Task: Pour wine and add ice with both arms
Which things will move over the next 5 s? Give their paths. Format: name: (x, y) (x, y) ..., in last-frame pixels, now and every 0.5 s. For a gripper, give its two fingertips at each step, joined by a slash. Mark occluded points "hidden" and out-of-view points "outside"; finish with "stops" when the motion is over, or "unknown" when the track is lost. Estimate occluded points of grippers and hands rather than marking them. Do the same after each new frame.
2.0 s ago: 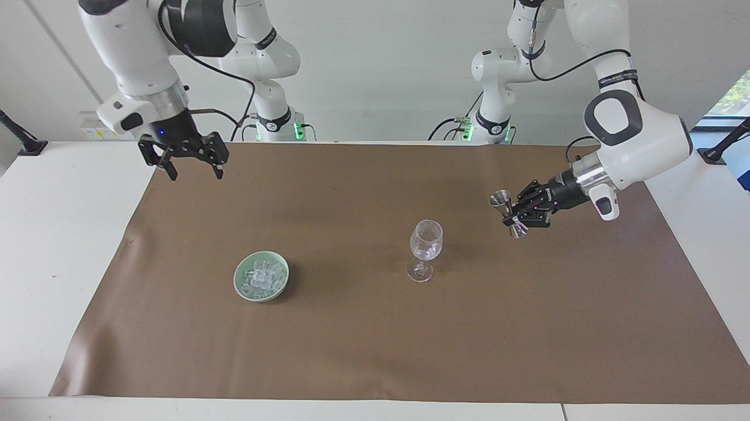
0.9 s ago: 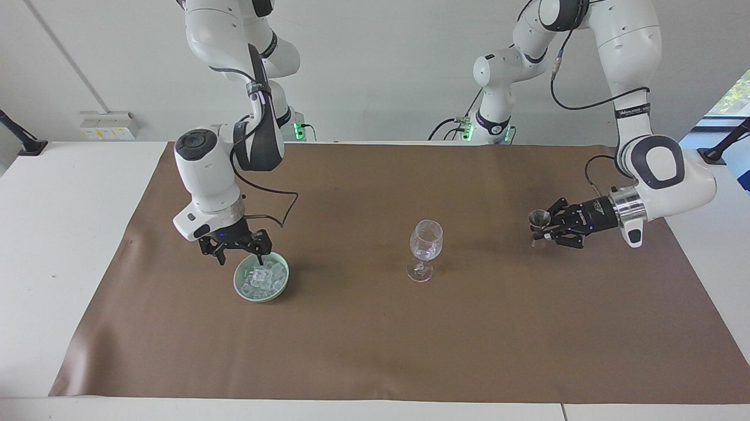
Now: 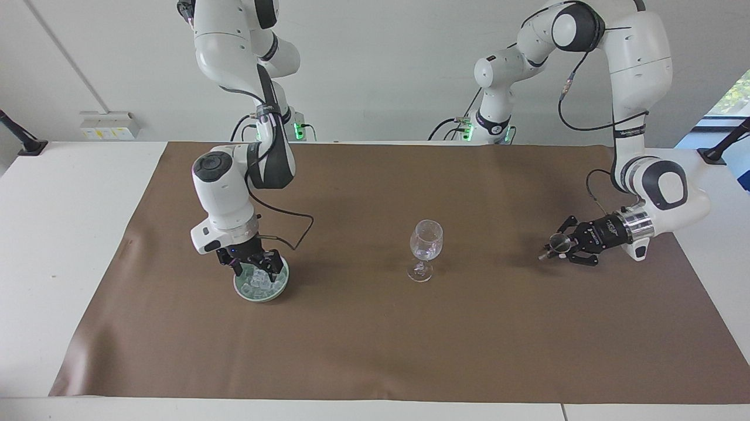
clear ice cube: (261, 276) (261, 276) (261, 276) (261, 276) (259, 275) (295, 259) (349, 237) (389, 221) (412, 211) (425, 212) (427, 214)
robot's left gripper: (551, 257)/(548, 250) (551, 261)/(547, 254) (547, 261)/(544, 254) (547, 263)/(543, 256) (547, 263)/(543, 256) (546, 263)/(543, 257) (549, 264)/(544, 256) (553, 268)/(543, 252) (566, 272)/(548, 244) (587, 269)/(569, 242) (614, 268)/(596, 241)
robot's right gripper: (241, 274)/(273, 280) (250, 275)/(275, 280) (255, 275)/(272, 279) (259, 277)/(268, 278) (258, 276)/(267, 278) (285, 261)/(294, 262) (356, 234)/(366, 234) (391, 221)/(402, 221) (409, 214)/(419, 213) (423, 216)/(433, 216) (426, 216)/(436, 216)

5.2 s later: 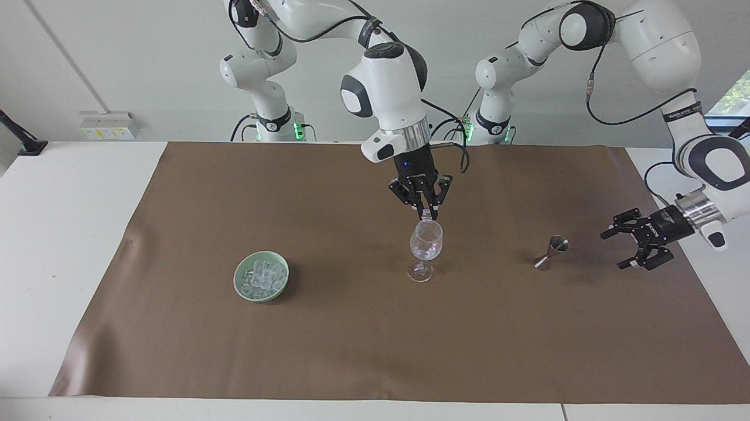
clear ice cube: (427, 215) (423, 220) (423, 224) (425, 224) (426, 229) (427, 247) stops
robot's left gripper: (622, 265)/(606, 238) (630, 254)/(621, 229) (626, 235)/(631, 215) (623, 222)/(639, 208) (609, 206)/(640, 199) (585, 181)/(626, 181) (584, 176)/(625, 177) (569, 151)/(611, 153) stops
robot's right gripper: (425, 218)/(435, 218) (421, 222)/(431, 223) (421, 227)/(431, 227) (423, 226)/(433, 226) (423, 226)/(433, 226) (422, 226)/(435, 226) (423, 225)/(436, 225) (379, 218)/(397, 218) (288, 198)/(319, 198) (229, 177)/(273, 177) (153, 158)/(197, 157)

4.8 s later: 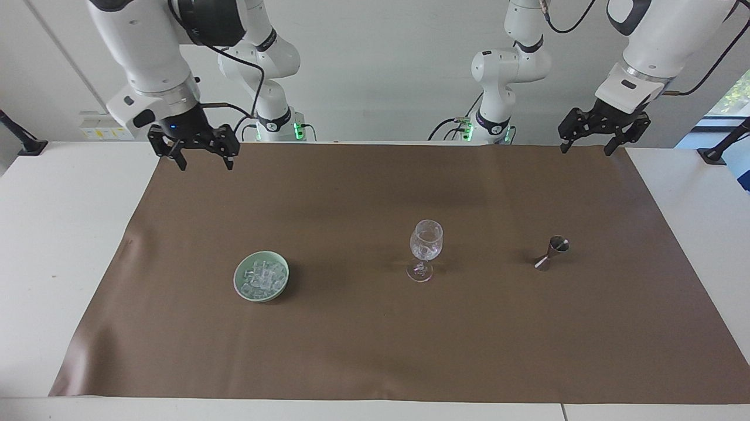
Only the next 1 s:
robot's right gripper: (185, 167)/(229, 166) (142, 150)/(185, 148) (146, 142)/(189, 139)

